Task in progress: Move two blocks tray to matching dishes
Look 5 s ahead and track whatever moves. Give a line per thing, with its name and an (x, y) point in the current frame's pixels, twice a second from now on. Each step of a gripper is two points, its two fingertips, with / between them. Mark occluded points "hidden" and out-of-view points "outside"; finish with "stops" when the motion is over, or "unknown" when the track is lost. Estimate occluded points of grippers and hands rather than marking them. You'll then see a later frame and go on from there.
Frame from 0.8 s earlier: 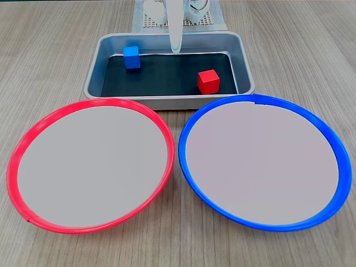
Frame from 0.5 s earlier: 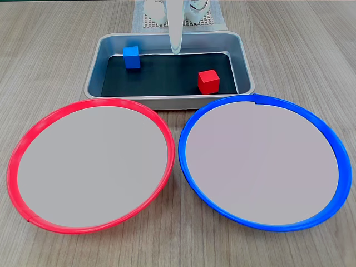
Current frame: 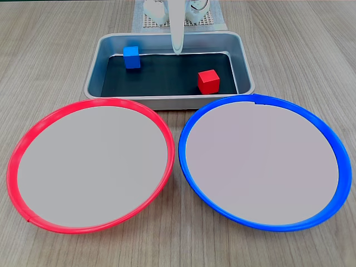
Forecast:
red cube: (209, 82) (209, 82) (206, 80) (202, 75) (137, 115) (104, 170) (109, 187) stops
blue cube: (132, 57) (132, 57) (132, 57) (132, 57) (132, 57) (132, 57) (129, 58) (125, 58) (130, 58) (255, 105) (268, 149)
white robot gripper: (177, 50)/(178, 54) (190, 38)/(182, 37) (201, 63)/(191, 55) (208, 79)/(196, 65) (138, 114)/(135, 102) (104, 87)/(110, 83) (111, 52)/(123, 53) (112, 58)/(129, 59) (121, 62)/(141, 63) (240, 108)/(275, 110) outside

